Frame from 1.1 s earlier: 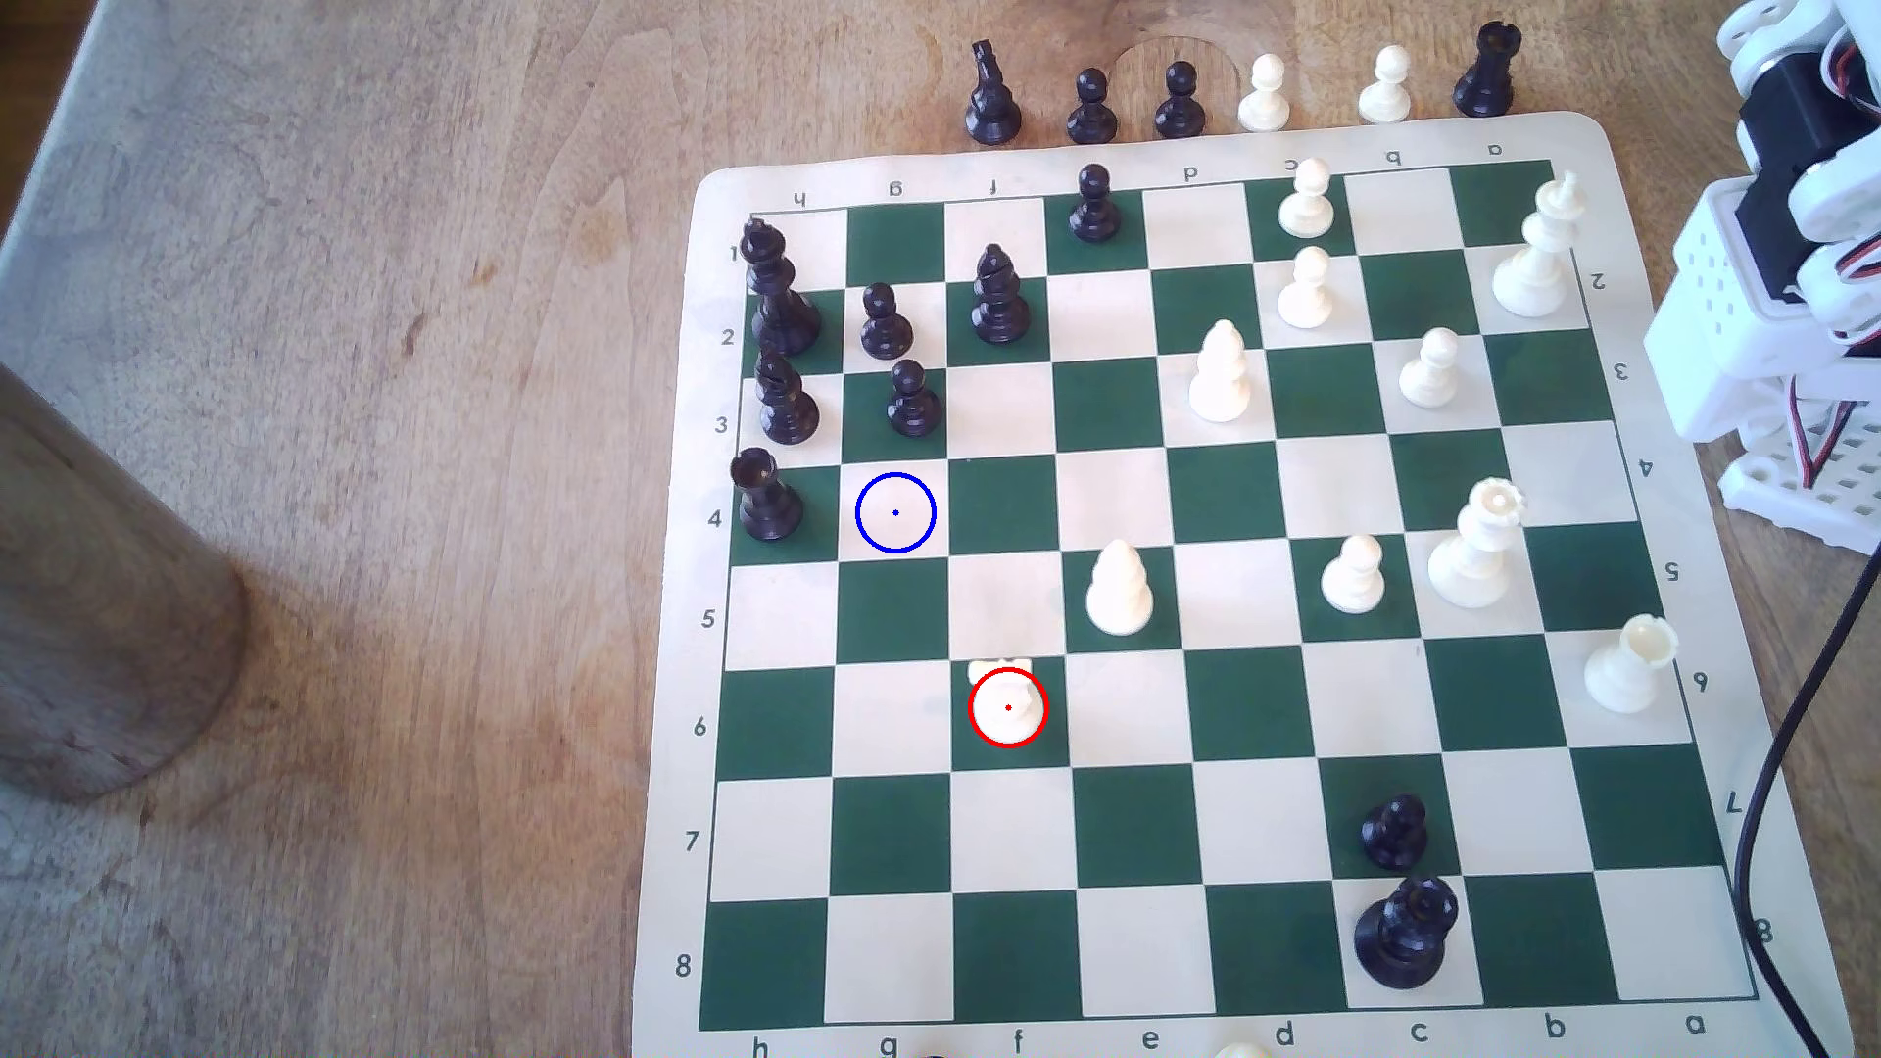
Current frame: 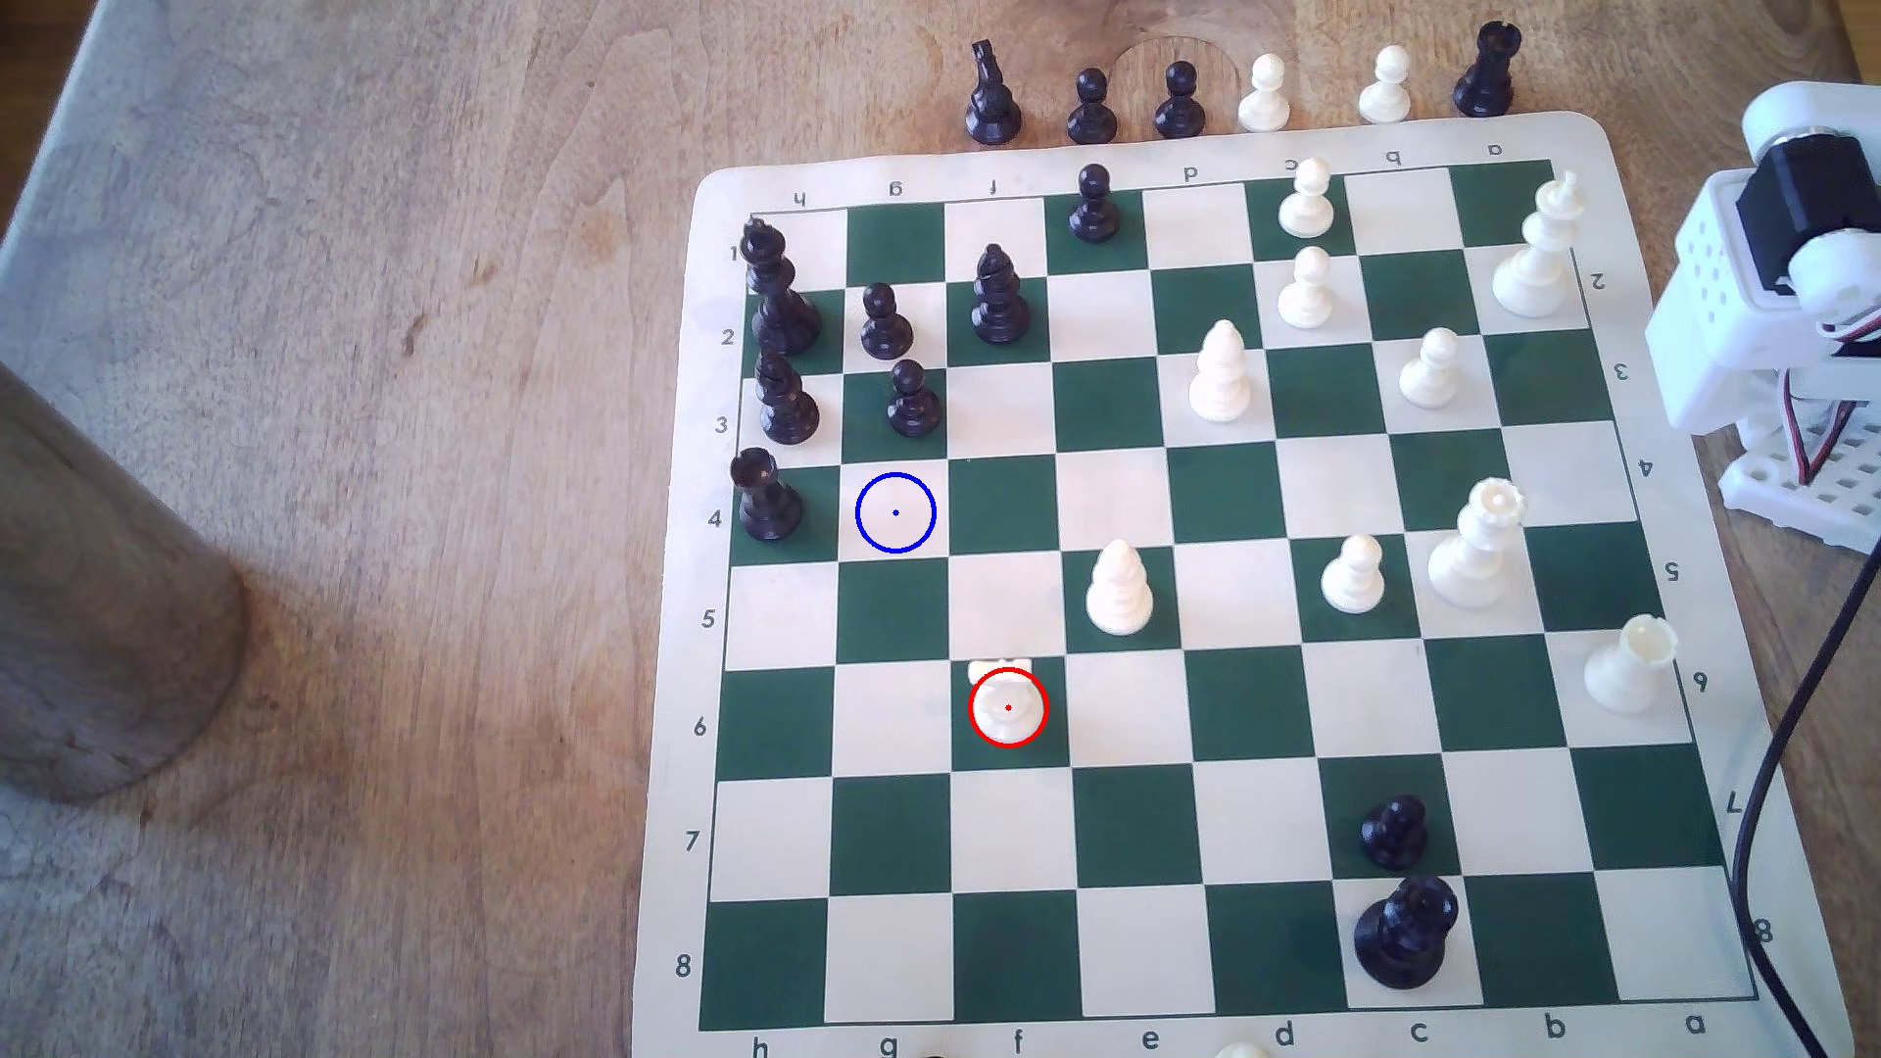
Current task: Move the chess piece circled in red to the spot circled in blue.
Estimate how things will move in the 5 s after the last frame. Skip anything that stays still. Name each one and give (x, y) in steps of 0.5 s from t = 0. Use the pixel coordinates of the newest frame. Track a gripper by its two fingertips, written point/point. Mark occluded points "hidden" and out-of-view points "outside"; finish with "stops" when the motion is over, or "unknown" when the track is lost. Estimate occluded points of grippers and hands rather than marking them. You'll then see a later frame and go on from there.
white chess knight: (1005, 699) (1005, 699) (1005, 699) (1005, 699) (1005, 699) (1005, 699) (1005, 699) (985, 672) (896, 608) (864, 467) (888, 491)
gripper: outside (1169, 65)/(1169, 66) (1100, 400)/(1108, 434) (1050, 546)/(1058, 592) (1022, 638)/(1037, 690) (987, 626)/(1000, 678) (990, 664)/(1003, 717) (974, 677)/(976, 686) (889, 601)/(890, 610) (852, 446)/(851, 454) (861, 469)/(859, 477)

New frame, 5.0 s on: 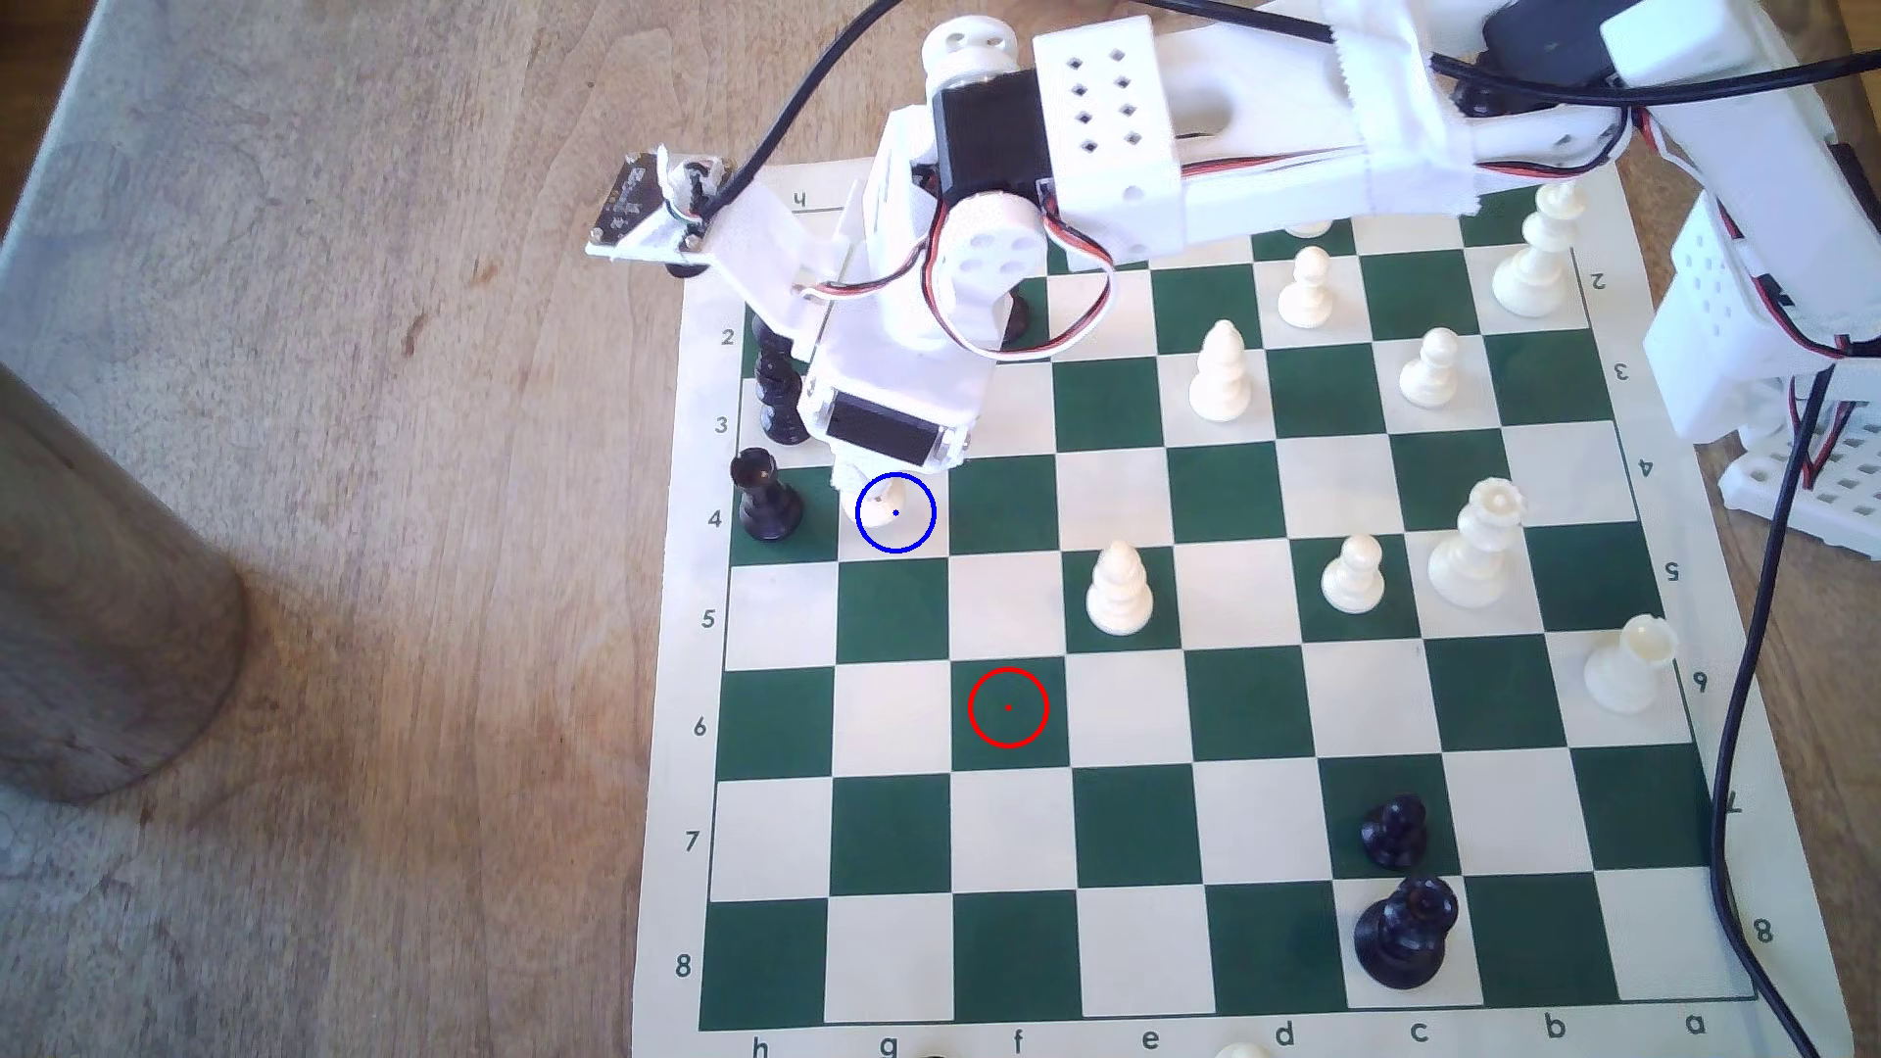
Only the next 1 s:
gripper: (861, 469)/(859, 477) (870, 472)/(869, 480) (891, 480)/(884, 529)

